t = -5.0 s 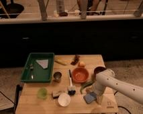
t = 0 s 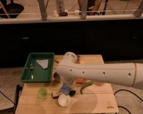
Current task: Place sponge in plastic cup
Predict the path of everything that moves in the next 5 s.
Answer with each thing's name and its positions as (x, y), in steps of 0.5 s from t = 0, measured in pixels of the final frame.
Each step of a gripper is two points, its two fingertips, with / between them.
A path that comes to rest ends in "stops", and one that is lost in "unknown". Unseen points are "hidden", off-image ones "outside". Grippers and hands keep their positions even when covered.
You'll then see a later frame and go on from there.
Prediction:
blue sponge: (66, 89) (63, 88) (61, 88) (59, 88) (56, 87) (54, 87) (52, 87) (49, 87) (47, 86) (45, 86) (42, 86)
robot's right gripper: (67, 86)/(66, 85) (62, 85)/(61, 84) (56, 84)/(55, 83) (50, 84)/(49, 84) (47, 85)/(46, 85) (45, 86)/(44, 85) (43, 86)/(42, 86) (42, 86)/(41, 86) (41, 86)/(40, 86) stops

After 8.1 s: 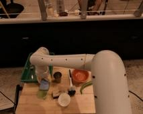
blue sponge: (44, 84) (44, 85) (42, 88) (43, 89) stops
robot's right gripper: (42, 84)/(41, 84) (41, 85)/(40, 85) (40, 88)/(38, 88) (41, 90)/(39, 90) (45, 90)/(36, 91) (49, 90)/(32, 90) (49, 90)/(32, 90) (49, 89)/(31, 90) (49, 89)/(31, 90) (49, 87)/(31, 89) (48, 87)/(30, 88)

